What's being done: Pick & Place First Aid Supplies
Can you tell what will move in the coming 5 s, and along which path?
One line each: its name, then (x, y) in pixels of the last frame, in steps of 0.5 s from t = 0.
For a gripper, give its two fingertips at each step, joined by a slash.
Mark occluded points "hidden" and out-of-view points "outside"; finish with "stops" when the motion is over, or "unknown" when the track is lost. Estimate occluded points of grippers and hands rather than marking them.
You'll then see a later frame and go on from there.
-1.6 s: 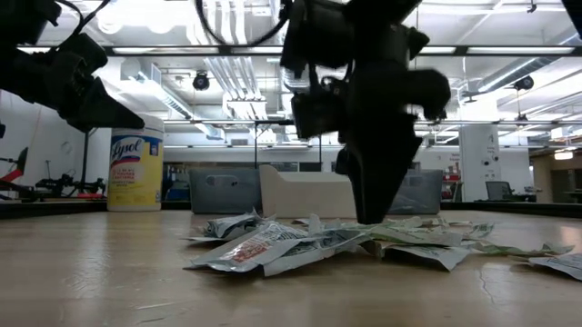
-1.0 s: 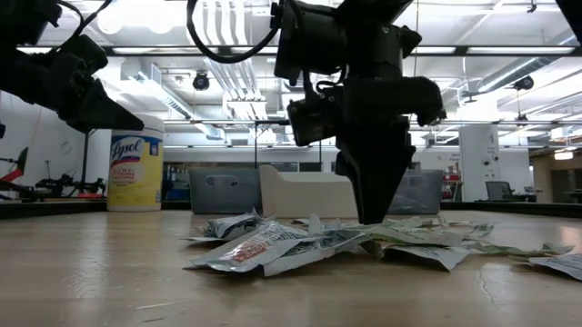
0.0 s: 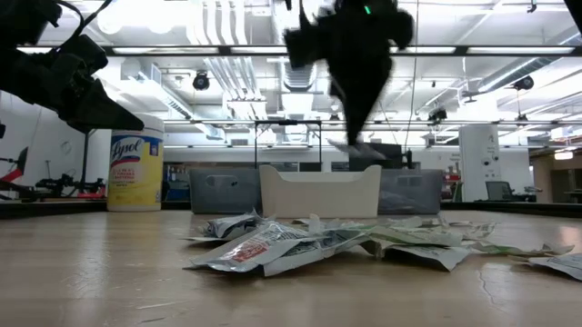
small white first aid packet: (356, 150) (342, 146) (327, 141) (315, 144) (317, 165) hidden hidden hidden hidden hidden hidden
robot's right gripper: (357, 148)/(357, 148) (288, 76)/(288, 76) (307, 116)/(307, 116) (323, 146)/(324, 146) (326, 164)/(326, 164) (326, 175)/(326, 175) (322, 177)/(325, 176) (310, 132)/(315, 135) (307, 83)/(310, 90) (345, 56)/(350, 67) (387, 119)/(399, 129)

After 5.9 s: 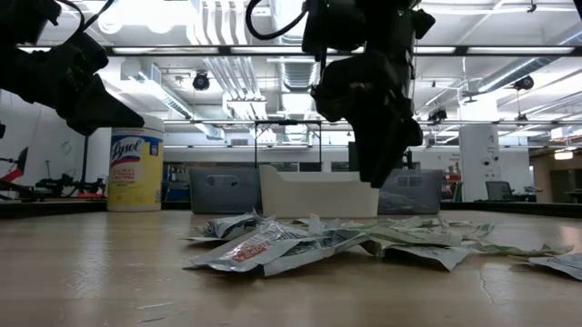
small white first aid packet: hidden hidden hidden (387, 174) (301, 111) (282, 101) hidden hidden hidden hidden hidden
robot's right gripper: (370, 180)/(378, 185) (379, 229)/(387, 232) (389, 248)/(392, 246) (392, 181)/(392, 181) (211, 74)/(211, 74) (291, 96)/(291, 96) (319, 156)/(319, 156) (326, 187)/(326, 187) (325, 187)/(328, 186) (330, 138)/(335, 140) (335, 43)/(336, 47)

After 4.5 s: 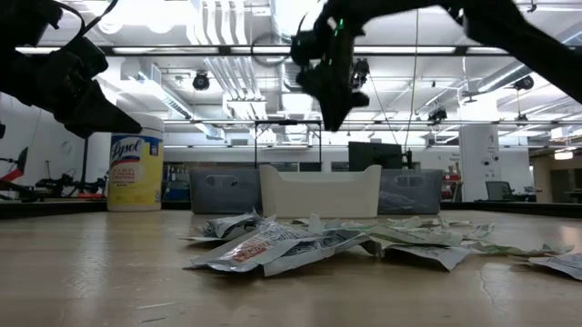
white printed sachet: (566, 265) (566, 265) (566, 265) (566, 265) (566, 265) (567, 264) (556, 239) (528, 188) (501, 138) (419, 116) (315, 121)
robot's right gripper: (330, 133)/(335, 134) (336, 35)/(338, 40) outside (546, 29)/(549, 42) outside outside outside outside outside (354, 115)/(354, 115) (317, 130)/(318, 130)

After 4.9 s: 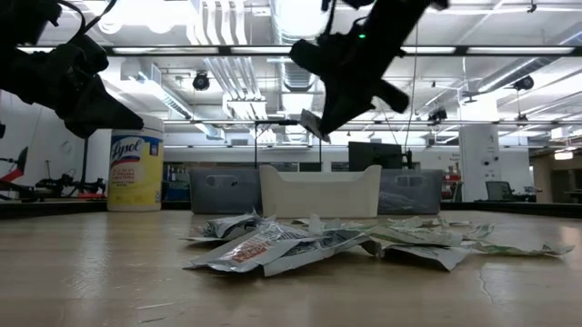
white printed sachet: (314, 125) (318, 111) (326, 139) (326, 168) hidden hidden hidden hidden hidden hidden hidden
robot's left gripper: (139, 132)/(138, 130) (139, 132)/(138, 130) (139, 132)/(140, 130) (139, 132)/(140, 130) (139, 132)/(139, 130) (139, 132)/(139, 130) (139, 132)/(139, 130) (139, 132)/(140, 130) (145, 115)/(144, 112) (158, 107)/(156, 104) (197, 95)/(196, 92)
robot's right gripper: (325, 134)/(325, 134) (325, 117)/(325, 117) (331, 144)/(331, 144) (331, 175)/(331, 175) (328, 182)/(328, 182) (328, 182)/(330, 182) (318, 159)/(323, 161) (302, 57)/(304, 62) (334, 44)/(336, 47) (368, 65)/(372, 69) (423, 51)/(423, 57)

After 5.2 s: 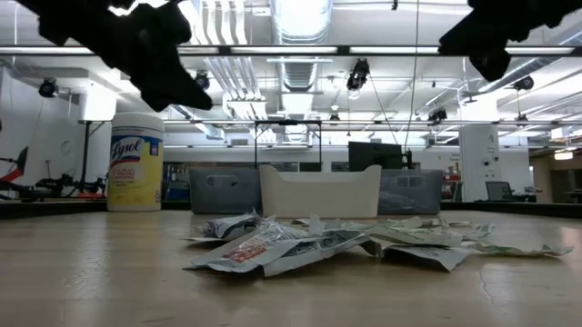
small white first aid packet: hidden hidden hidden hidden hidden hidden hidden (211, 220) (208, 219) (193, 219) (193, 219)
robot's left gripper: (213, 105)/(213, 102) (236, 139)/(236, 137) (239, 183)/(239, 182) (239, 195)/(240, 195) (239, 196)/(239, 196) (242, 213)/(245, 213) (236, 228)/(239, 229) (209, 241)/(209, 244) (199, 246)/(199, 246) (206, 200)/(206, 200) (212, 187)/(212, 187)
robot's right gripper: (439, 46)/(439, 52) (463, 49)/(460, 59) (469, 60)/(466, 68) (467, 67)/(463, 75) stops

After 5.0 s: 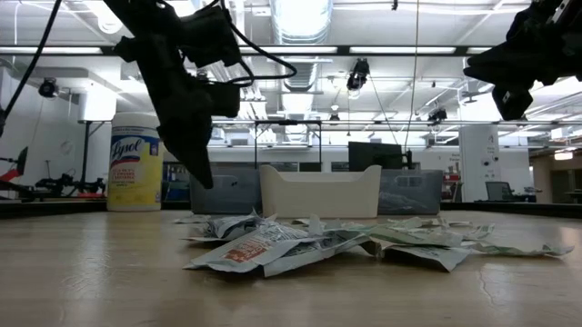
small white first aid packet: (193, 219) (193, 219) (191, 219) (191, 218) (192, 219) (217, 163) (259, 70) (286, 38) (296, 102) (303, 161) hidden
robot's left gripper: (212, 187)/(212, 187) (209, 191)/(205, 190) (194, 227)/(189, 229) (196, 204)/(193, 206) (193, 233)/(190, 239) (187, 240)/(186, 240) (226, 90)/(226, 90) (291, 44)/(291, 44) (302, 104)/(302, 104) (305, 161)/(305, 161) (297, 185)/(297, 185)

